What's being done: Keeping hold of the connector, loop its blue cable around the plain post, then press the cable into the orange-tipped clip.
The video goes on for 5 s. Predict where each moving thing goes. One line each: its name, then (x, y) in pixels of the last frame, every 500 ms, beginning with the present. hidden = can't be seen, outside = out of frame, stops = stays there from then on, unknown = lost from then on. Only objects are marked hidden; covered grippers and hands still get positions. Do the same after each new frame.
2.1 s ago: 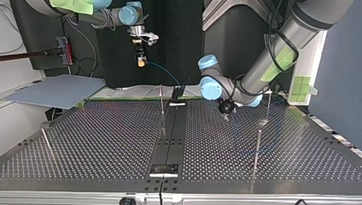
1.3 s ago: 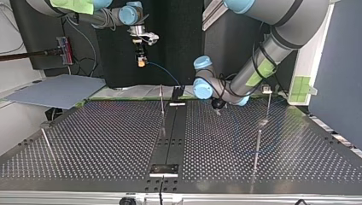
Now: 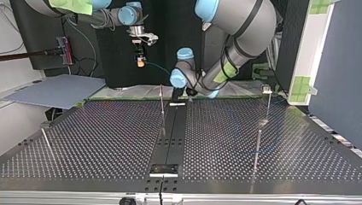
robot's left gripper: (194, 98) (188, 88) (185, 83) (179, 83) (172, 80) (171, 79) (171, 83) (174, 89) (175, 92) stops
robot's right gripper: (143, 63) (143, 63) (143, 63) (145, 64) (146, 64) (145, 64) (143, 70) (140, 74) (137, 79) (135, 82) (134, 83)

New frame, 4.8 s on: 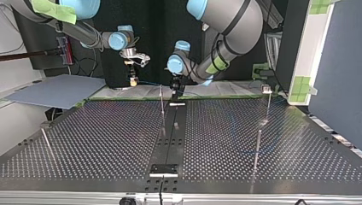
robot's left gripper: (174, 93) (177, 97) (180, 101) (181, 104) (181, 104) (181, 98) (178, 96) (171, 82) (173, 71) (177, 81) (181, 86)
robot's right gripper: (135, 82) (133, 83) (131, 88) (126, 92) (126, 92) (127, 92) (129, 91) (133, 89) (137, 86) (135, 87) (134, 80)

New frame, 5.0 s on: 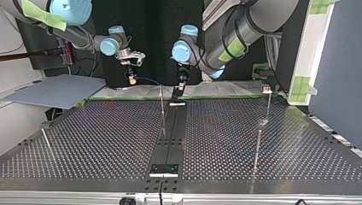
robot's left gripper: (181, 86) (181, 86) (177, 85) (174, 85) (170, 82) (170, 81) (171, 81) (176, 80) (181, 77) (182, 75) (177, 83)
robot's right gripper: (134, 80) (139, 80) (135, 81) (135, 81) (135, 81) (135, 81) (135, 81) (135, 79) (139, 72) stops

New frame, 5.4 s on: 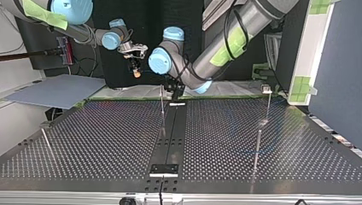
robot's left gripper: (171, 94) (170, 98) (170, 96) (177, 96) (179, 89) (177, 90) (179, 89) (179, 85) (182, 85) (184, 82) (186, 78)

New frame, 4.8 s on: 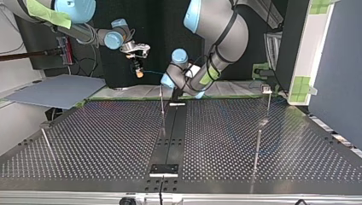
robot's left gripper: (186, 78) (186, 78) (189, 75) (188, 74) (188, 74) (186, 79) (186, 81) (183, 79) (179, 85) (178, 85) (176, 87)
robot's right gripper: (141, 73) (141, 73) (141, 73) (142, 73) (142, 73) (140, 73) (136, 77) (132, 81) (131, 84) (130, 85) (129, 87)

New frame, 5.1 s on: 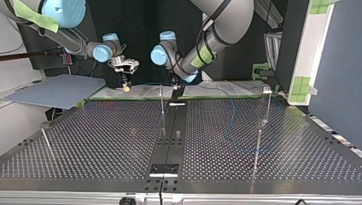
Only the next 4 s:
robot's left gripper: (176, 88) (176, 90) (174, 93) (176, 95) (178, 98) (179, 103) (181, 106) (183, 108) (184, 110)
robot's right gripper: (128, 87) (128, 88) (127, 89) (127, 90) (125, 91) (122, 94) (120, 98) (118, 101) (114, 102)

